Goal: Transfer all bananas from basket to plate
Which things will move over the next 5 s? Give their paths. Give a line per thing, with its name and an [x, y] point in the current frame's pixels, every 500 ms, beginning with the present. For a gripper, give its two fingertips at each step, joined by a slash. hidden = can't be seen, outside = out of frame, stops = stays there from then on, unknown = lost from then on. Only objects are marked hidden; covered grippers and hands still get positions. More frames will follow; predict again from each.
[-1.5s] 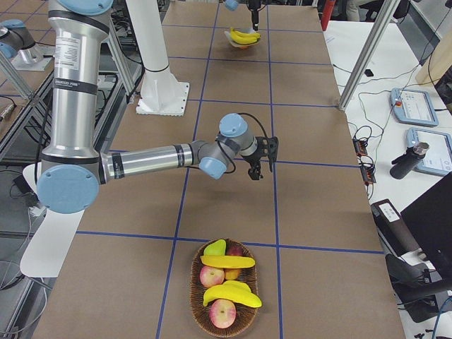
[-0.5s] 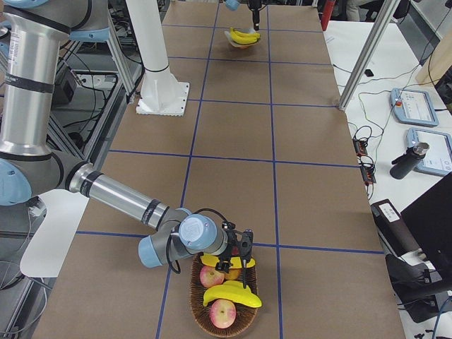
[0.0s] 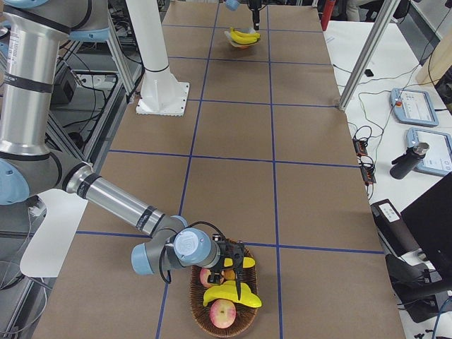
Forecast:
straight yellow banana: [227, 262] [231, 253] [234, 243] [238, 234] [259, 183] [277, 125] [265, 87] [258, 75] [257, 71] stops
robot's left gripper: [255, 30]/[256, 31] [254, 30]/[256, 31] [254, 29]/[256, 31] [254, 29]/[256, 31] [259, 31]/[261, 31] [267, 37]/[272, 36] [270, 47]/[274, 45] [263, 56]/[267, 54] [258, 62]/[262, 60] [257, 67]/[260, 65] [256, 69]/[260, 67]
robot's right gripper: [224, 249]/[222, 275] [224, 251]/[221, 274] [227, 252]/[225, 264] [234, 227]/[233, 239] [259, 178]/[257, 189] [278, 115]/[276, 124] [259, 78]/[258, 86] [250, 68]/[249, 75] [249, 66]/[248, 74] stops

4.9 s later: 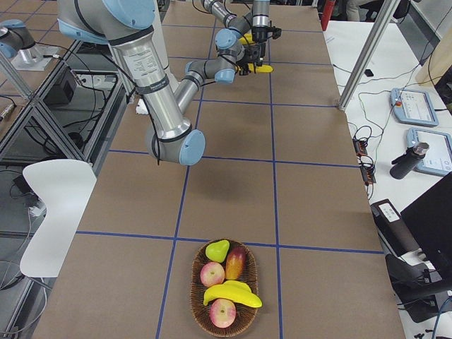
straight yellow banana: [256, 69] [255, 62] [255, 56] [256, 44] [257, 33] [255, 28] [254, 24] [252, 26] [250, 29] [247, 32] [247, 32]
robot's left gripper: [256, 68]/[260, 67] [256, 70]/[258, 69] [256, 64]/[259, 63] [259, 45]/[261, 44] [258, 32]/[259, 33] [257, 25]/[258, 27] [255, 24]/[255, 27] [253, 24]/[254, 27] stops
robot's right gripper: [250, 64]/[249, 72] [251, 62]/[250, 71] [249, 60]/[247, 78] [257, 80]/[255, 98] [264, 99]/[261, 117] [268, 108]/[267, 126] [269, 110]/[267, 128] stops

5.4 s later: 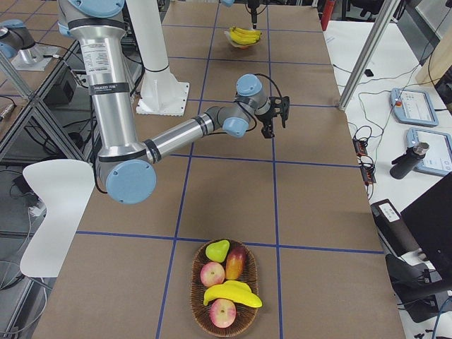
curved yellow banana: [232, 295] [232, 295] [232, 295] [232, 295] [232, 295] [232, 295] [232, 295] [233, 294] [234, 290] [235, 288] [239, 286]
robot's left gripper: [253, 23]/[254, 29] [259, 25]/[261, 29] [261, 26]/[264, 29] [261, 26]/[264, 29] [260, 26]/[264, 29] [260, 26]/[263, 29] [260, 25]/[263, 28] [260, 25]/[263, 28] [260, 25]/[263, 27] [259, 27]/[262, 29] [258, 29]/[262, 31]
robot's right gripper: [275, 119]/[273, 137] [278, 160]/[276, 181] [254, 227]/[250, 252] [224, 265]/[219, 292] [219, 276]/[211, 302] [222, 277]/[213, 303] [232, 274]/[224, 300] [233, 275]/[225, 299] [231, 280]/[227, 294] [233, 278]/[230, 291] [234, 282]/[232, 296]

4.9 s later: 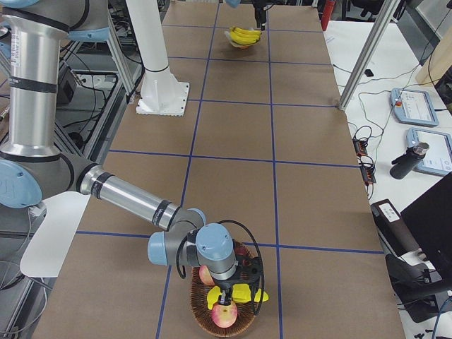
curved yellow banana: [237, 292] [261, 234] [285, 177] [300, 126] [286, 96] [276, 74] [272, 70] [268, 66] [265, 63] [263, 61] [262, 59]
robot's left gripper: [258, 29]/[262, 31] [260, 29]/[264, 32] [267, 32]/[271, 34] [276, 35]/[281, 35] [278, 40]/[283, 38] [277, 45]/[281, 42] [272, 52]/[274, 48] [265, 57]/[267, 51] [263, 58]/[265, 52] stops
robot's right gripper: [233, 283]/[231, 297] [254, 250]/[252, 263] [291, 176]/[289, 187] [298, 114]/[295, 124] [283, 86]/[281, 95] [271, 66]/[269, 75] [266, 62]/[264, 71] [262, 58]/[261, 67] [260, 55]/[258, 65] stops

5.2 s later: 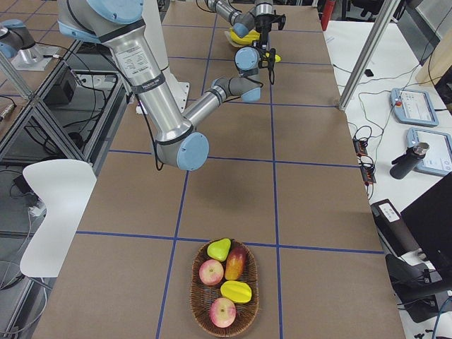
curved yellow banana: [261, 59] [261, 58] [261, 55] [261, 53] [259, 48] [255, 41] [251, 34] [248, 34] [246, 33] stops
robot's left gripper: [262, 60]/[263, 55] [261, 61]/[263, 57] [261, 60]/[262, 58] [262, 60]/[263, 58] [266, 51]/[267, 49] [260, 43]/[261, 44] [253, 37]/[253, 40] [250, 34]/[249, 38] [246, 34]/[245, 38] stops
robot's right gripper: [257, 53]/[256, 62] [256, 52]/[255, 61] [255, 49]/[254, 63] [253, 56]/[251, 76] [260, 87]/[259, 106] [265, 107]/[263, 127] [268, 124]/[266, 144] [269, 129]/[268, 149] stops

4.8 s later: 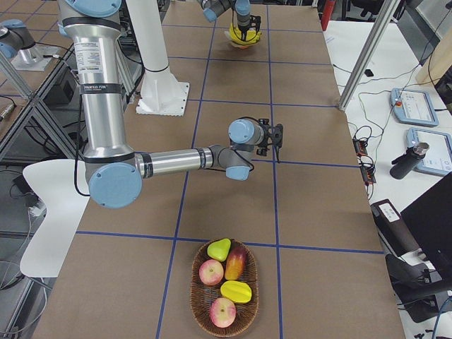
robot's left gripper: [244, 36]/[244, 41] [245, 35]/[244, 43] [246, 32]/[244, 45] [254, 30]/[252, 41] [266, 11]/[263, 19] outside/[270, 4] outside/[268, 3] stops
robot's right gripper: [269, 128]/[268, 148] [268, 127]/[267, 147] [269, 128]/[268, 148] [277, 143]/[276, 163] [285, 164]/[286, 186] [280, 186]/[284, 209] [273, 189]/[280, 212] [276, 183]/[283, 206] [277, 179]/[283, 201] [276, 176]/[282, 198] [275, 176]/[280, 198]

